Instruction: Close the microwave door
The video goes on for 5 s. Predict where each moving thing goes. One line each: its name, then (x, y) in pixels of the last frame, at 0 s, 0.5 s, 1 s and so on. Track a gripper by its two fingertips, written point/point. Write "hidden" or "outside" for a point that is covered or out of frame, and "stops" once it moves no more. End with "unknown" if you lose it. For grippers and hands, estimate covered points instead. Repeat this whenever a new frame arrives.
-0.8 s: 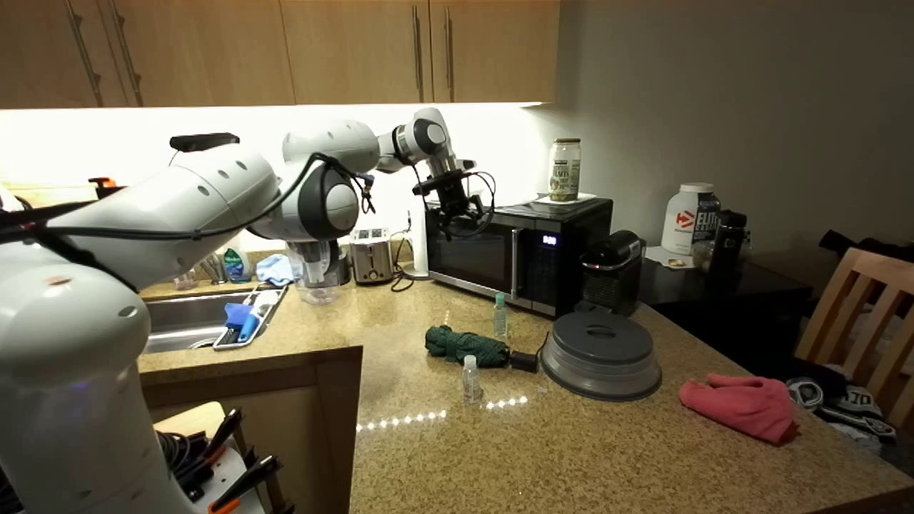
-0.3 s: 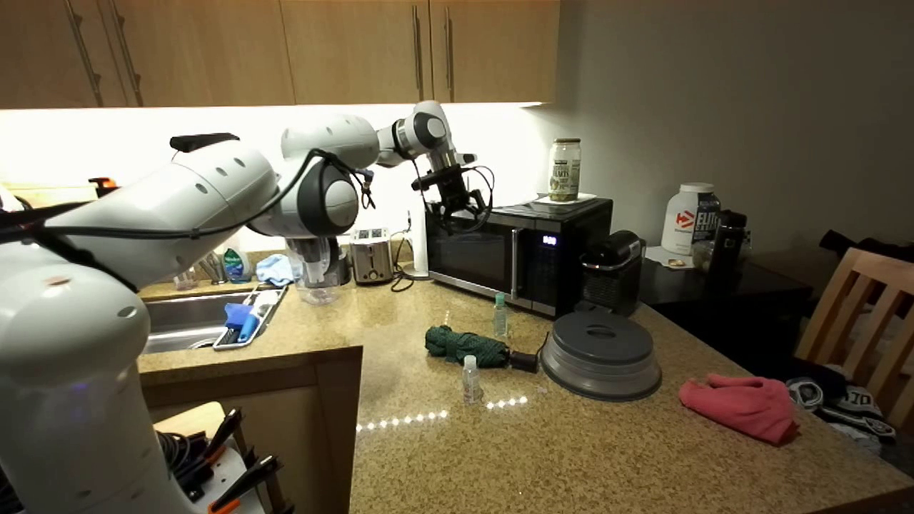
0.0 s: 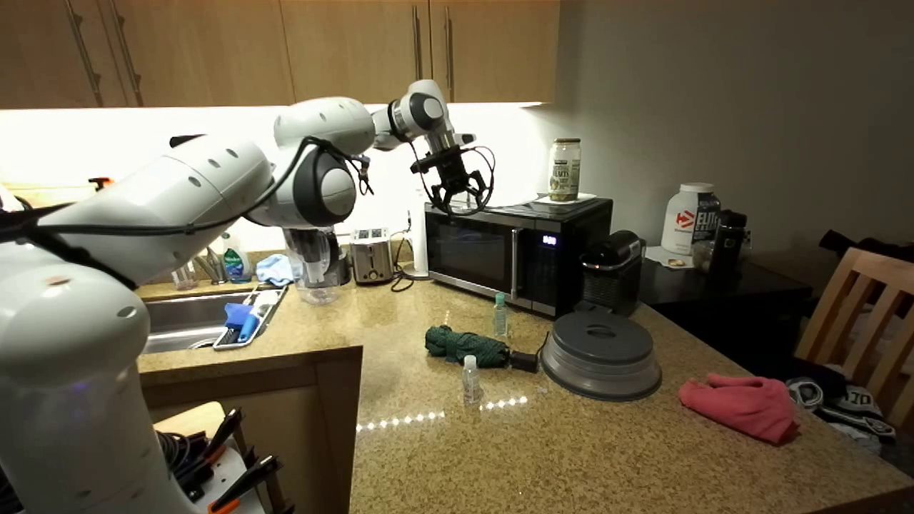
gripper: (481, 210)/(455, 218) (481, 210)/(454, 218) (481, 210)/(454, 218) (475, 205)/(449, 212) (459, 193)/(433, 200) (454, 192)/(428, 198) (448, 195)/(421, 201) (422, 188)/(396, 192) (385, 176)/(362, 179) (362, 158)/(344, 162) (361, 156)/(343, 161)

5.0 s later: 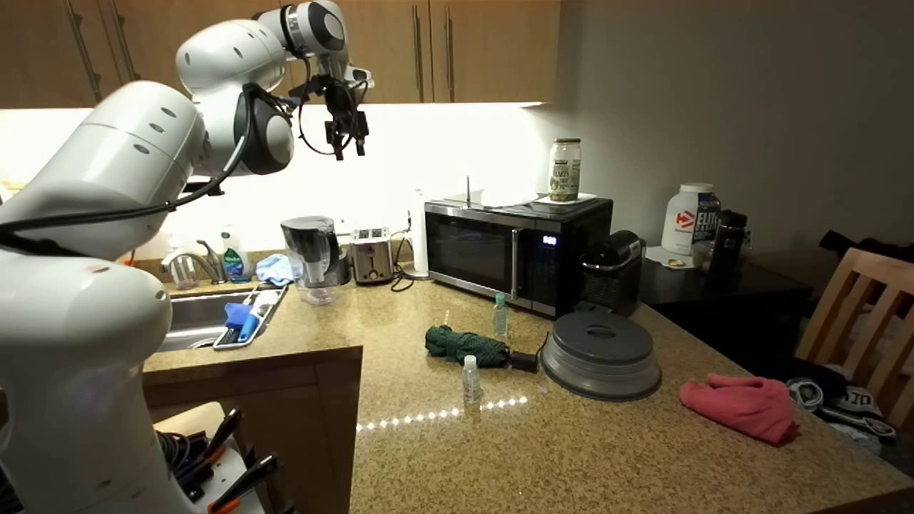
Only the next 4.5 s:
gripper: (361, 156)/(343, 161) (361, 156)/(343, 161) (359, 153)/(341, 158) (321, 124)/(308, 134) (277, 112)/(270, 126) (298, 140)/(291, 153) (321, 169)/(312, 182) (311, 188)/(296, 193) (310, 199)/(296, 200) (301, 171)/(291, 170)

